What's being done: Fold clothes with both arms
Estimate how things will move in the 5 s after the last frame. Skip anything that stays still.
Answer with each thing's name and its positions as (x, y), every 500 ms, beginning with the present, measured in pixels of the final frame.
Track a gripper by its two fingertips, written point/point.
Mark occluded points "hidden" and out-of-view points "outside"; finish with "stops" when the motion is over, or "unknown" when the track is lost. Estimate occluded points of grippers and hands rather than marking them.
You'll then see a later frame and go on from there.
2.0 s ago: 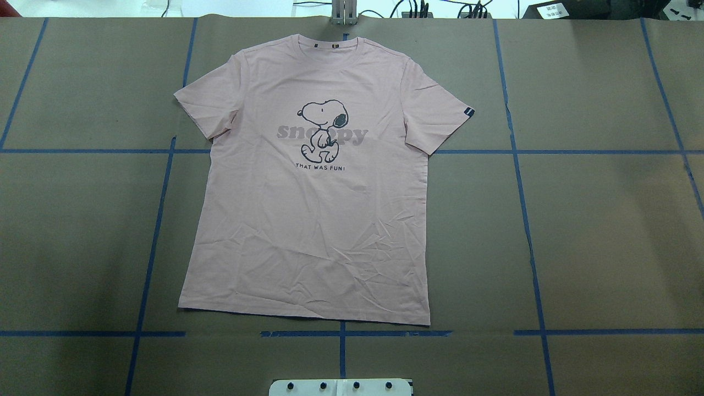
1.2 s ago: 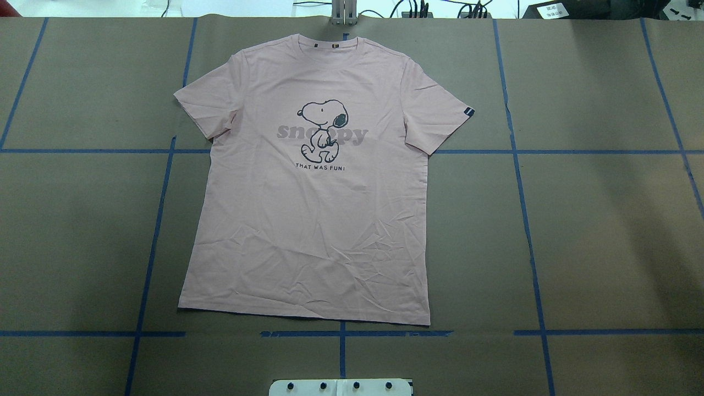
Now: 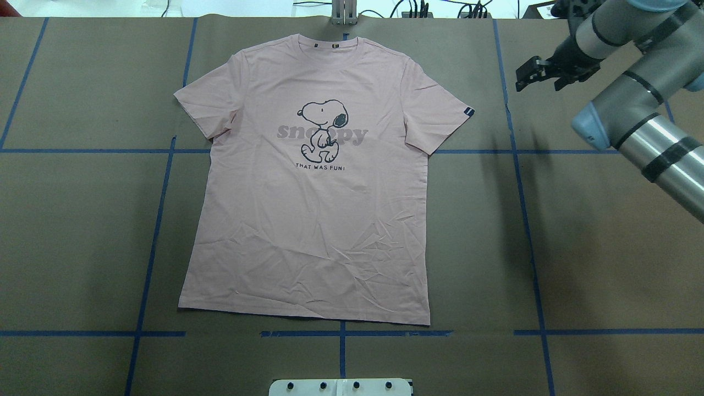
robot's left gripper: outside outside/(1, 57) outside/(1, 57) outside/(1, 56) outside/(1, 56) outside/(2, 53) outside/(2, 53) outside/(2, 54) outside/(2, 53) outside/(4, 51) (34, 48)/(72, 54)
robot's right gripper: (492, 93)/(528, 93) (461, 109)/(496, 108) (457, 113)/(489, 112) (454, 118)/(483, 116) (455, 117)/(476, 116) (459, 112)/(459, 112) (429, 99)/(429, 99) (386, 100)/(387, 100) (372, 94)/(372, 93) (360, 92)/(375, 90) (347, 87)/(385, 91)

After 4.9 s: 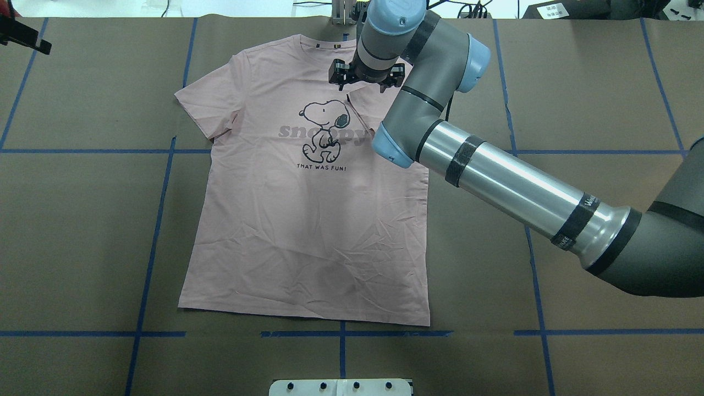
robot's left gripper: (13, 43)/(52, 51) (104, 69)/(143, 67) (155, 88)/(191, 87) (166, 96)/(200, 96) (176, 96)/(196, 97) (198, 93)/(199, 93) (251, 69)/(251, 69) (288, 84)/(296, 82) (287, 90)/(320, 82) (239, 120)/(279, 114) (183, 140)/(228, 142)
robot's right gripper: (344, 88)/(380, 90) (402, 87)/(441, 93) (448, 93)/(489, 95) (449, 93)/(490, 95) (446, 93)/(487, 95) (446, 93)/(487, 96) (448, 95)/(488, 97) (447, 97)/(488, 99) (443, 102)/(484, 104) (431, 174)/(473, 182) (408, 276)/(451, 288)

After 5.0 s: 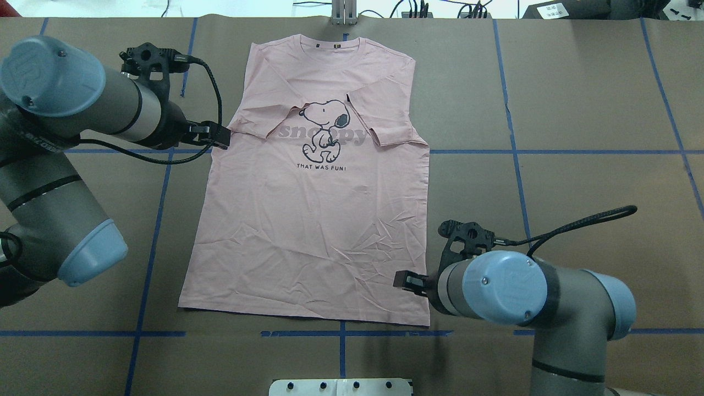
robot's left gripper: (181, 140)/(226, 143) (176, 142)/(220, 146) (175, 142)/(220, 146) (175, 142)/(220, 146) (175, 142)/(220, 146) (176, 143)/(221, 147) (177, 150)/(221, 149) (164, 228)/(207, 215) (171, 292)/(212, 275) (171, 301)/(212, 284) (180, 299)/(206, 289)
robot's right gripper: (407, 282)/(450, 294) (404, 311)/(447, 321) (403, 309)/(445, 319) (407, 310)/(443, 319) (414, 313)/(435, 318) (414, 314)/(420, 315) (411, 309)/(411, 309) (416, 291)/(417, 291) stops

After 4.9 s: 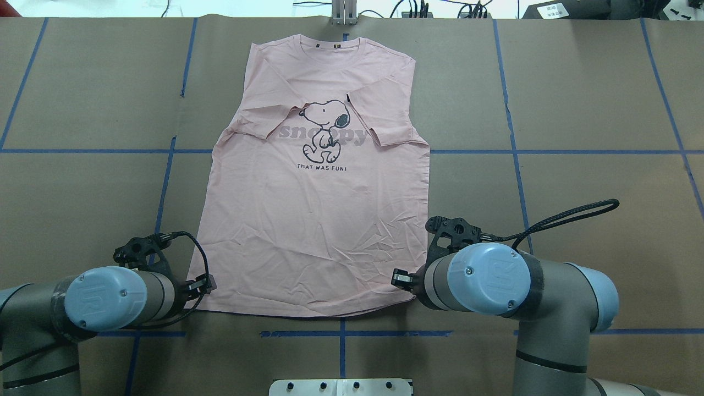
pink Snoopy T-shirt: (317, 183) (316, 183) (319, 186) (330, 199) (344, 238) (348, 254) (346, 234) (339, 178) (337, 168) (335, 157) (335, 153)
robot's left gripper: (176, 301)/(209, 287) (190, 297)/(201, 292) (200, 295)/(201, 295) (226, 311)/(226, 311) (249, 345)/(249, 345) (238, 354)/(239, 354) (231, 255)/(232, 254) (221, 164)/(222, 163) (226, 112)/(226, 111) (222, 101)/(223, 100) (235, 93)/(235, 92)
robot's right gripper: (414, 289)/(415, 289) (415, 288)/(416, 288) (418, 288)/(419, 288) (454, 299)/(455, 299) (477, 349)/(478, 350) (477, 349)/(478, 349) (447, 233)/(448, 233) (444, 141)/(445, 141) (429, 97)/(430, 97) (436, 84)/(436, 84) (429, 80)/(430, 80)

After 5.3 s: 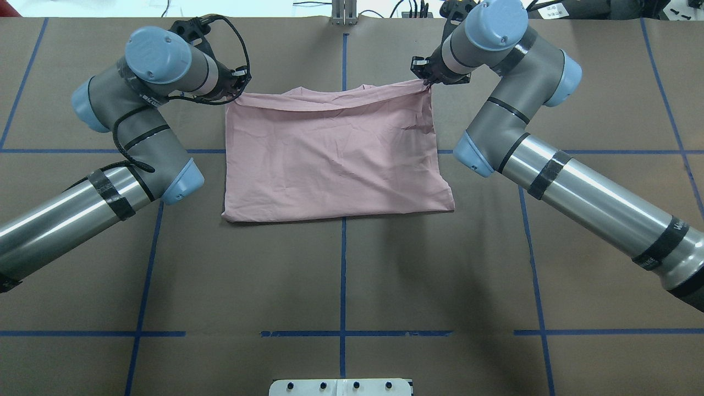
pink Snoopy T-shirt: (336, 154) (336, 155) (336, 155) (336, 155) (336, 155) (336, 155) (353, 168) (403, 219) (429, 252) (436, 261) (436, 261)
robot's left gripper: (237, 92)/(238, 91) (222, 95)/(250, 82) (223, 94)/(259, 77) (222, 95)/(258, 78) (222, 95)/(259, 78) (223, 95)/(259, 78) (226, 96)/(263, 78) (230, 98)/(268, 80) (237, 107)/(275, 89) (256, 187)/(292, 165) (281, 268)/(315, 244)
robot's right gripper: (426, 82)/(428, 83) (416, 87)/(440, 93) (440, 138)/(475, 146) (428, 174)/(464, 180) (425, 186)/(458, 191) (436, 193)/(442, 194) (452, 209)/(453, 209) (499, 301)/(500, 301) (504, 377)/(510, 376) (470, 323)/(510, 326) (469, 266)/(510, 274)

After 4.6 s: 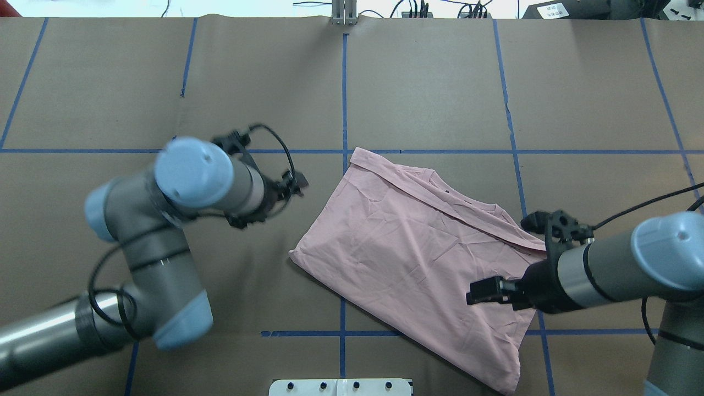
pink Snoopy T-shirt: (436, 261) (436, 261) (436, 261) (436, 261) (426, 255) (409, 246) (393, 236) (369, 208) (358, 193) stops
robot's left gripper: (264, 213)/(299, 190) (284, 271)/(316, 247) (285, 272)/(316, 249) (289, 270)/(313, 252) (303, 258)/(303, 258) (293, 230)/(294, 230) (280, 168)/(281, 168) (290, 105)/(290, 105) (297, 91)/(298, 91) (278, 84)/(298, 75) (255, 105)/(291, 88)
robot's right gripper: (468, 303)/(510, 308) (469, 264)/(511, 272) (470, 261)/(511, 269) (470, 261)/(512, 269) (472, 257)/(514, 266) (472, 256)/(513, 265) (471, 255)/(512, 264) (465, 251)/(506, 260) (463, 249)/(504, 258) (462, 247)/(503, 257) (465, 243)/(506, 253)

